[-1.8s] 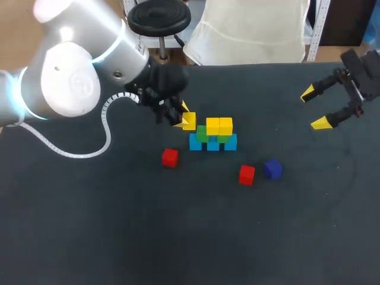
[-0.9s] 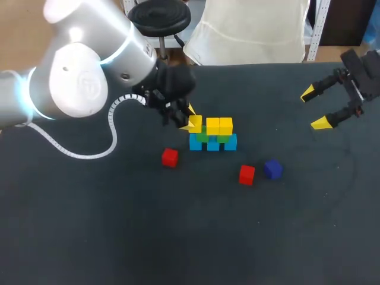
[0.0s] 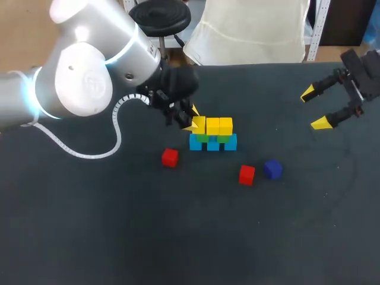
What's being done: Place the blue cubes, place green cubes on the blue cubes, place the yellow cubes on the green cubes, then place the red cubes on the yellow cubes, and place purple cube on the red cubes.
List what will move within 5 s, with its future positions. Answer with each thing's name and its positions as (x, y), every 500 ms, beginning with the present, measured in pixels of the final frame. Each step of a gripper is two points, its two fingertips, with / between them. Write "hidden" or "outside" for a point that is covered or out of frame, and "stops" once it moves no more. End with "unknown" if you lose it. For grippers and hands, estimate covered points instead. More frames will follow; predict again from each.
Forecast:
red cube: (170, 158) (170, 158) (170, 158) (170, 158) (170, 158) (170, 158) (170, 158) (170, 159) (170, 152) (169, 137) (178, 123)
robot's left gripper: (196, 117)/(195, 126) (196, 117)/(196, 127) (197, 117)/(197, 127) (195, 108)/(193, 135) (175, 112)/(172, 141) (173, 132)/(163, 160) (175, 140)/(163, 168) (171, 146)/(164, 164) (173, 148)/(169, 157) (168, 129)/(167, 138) (171, 106)/(171, 116)

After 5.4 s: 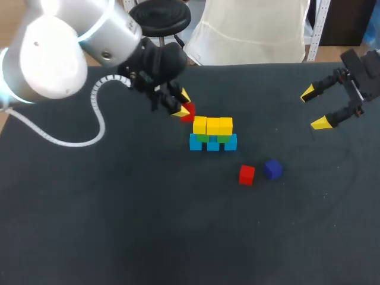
red cube: (188, 112) (199, 113) (207, 114) stops
robot's left gripper: (186, 103)/(185, 112) (205, 103)/(204, 113) (206, 105)/(205, 114) (206, 106)/(205, 115) (206, 107)/(204, 117) (206, 108)/(204, 117) (205, 107)/(204, 117) (207, 95)/(203, 122) (175, 102)/(173, 130) (155, 109)/(155, 138) (153, 111)/(152, 140)

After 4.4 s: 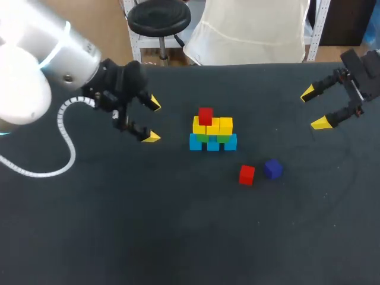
robot's right gripper: (312, 125)/(303, 100) (312, 125)/(303, 100) (293, 131)/(286, 105) (266, 168)/(264, 138) (258, 186)/(264, 154) (258, 186)/(264, 158) (257, 184)/(262, 157) (256, 185)/(261, 157) (251, 190)/(258, 161) (250, 192)/(255, 162) (249, 183)/(251, 171)

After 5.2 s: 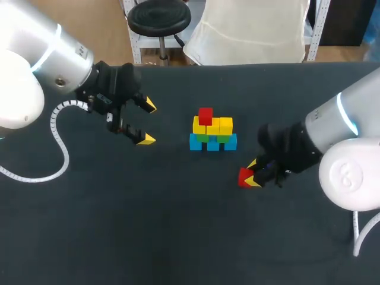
red cube: (246, 178) (244, 152) (241, 128) (231, 116) (227, 117) (222, 118) (221, 118) stops
robot's right gripper: (249, 182)/(251, 172) (250, 167)/(250, 157) (245, 131)/(244, 122) (234, 119)/(234, 110) (228, 120)/(227, 111) (226, 121)/(226, 112) (224, 120)/(223, 111) stops

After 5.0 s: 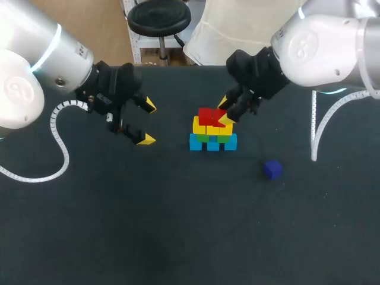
purple cube: (273, 169) (273, 169) (273, 169) (273, 169) (273, 169) (273, 169) (273, 169) (273, 159) (268, 129) (251, 103) (223, 101)
robot's right gripper: (222, 122)/(222, 110) (221, 120)/(221, 109) (221, 122)/(220, 108) (258, 137)/(250, 111) (285, 171)/(268, 144) (285, 180)/(265, 154) (283, 176)/(268, 158) (276, 167)/(270, 158) (275, 129)/(274, 120) (256, 105)/(255, 96) (225, 102)/(225, 93)

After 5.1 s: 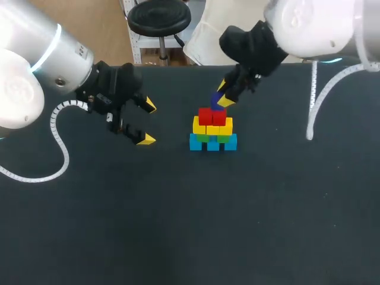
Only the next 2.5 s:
purple cube: (218, 101) (213, 105) (212, 106) stops
robot's right gripper: (222, 104)/(221, 95) (216, 107)/(216, 98) (217, 109)/(216, 101) (217, 109)/(217, 101) (216, 110)/(216, 101) (216, 113)/(216, 91)

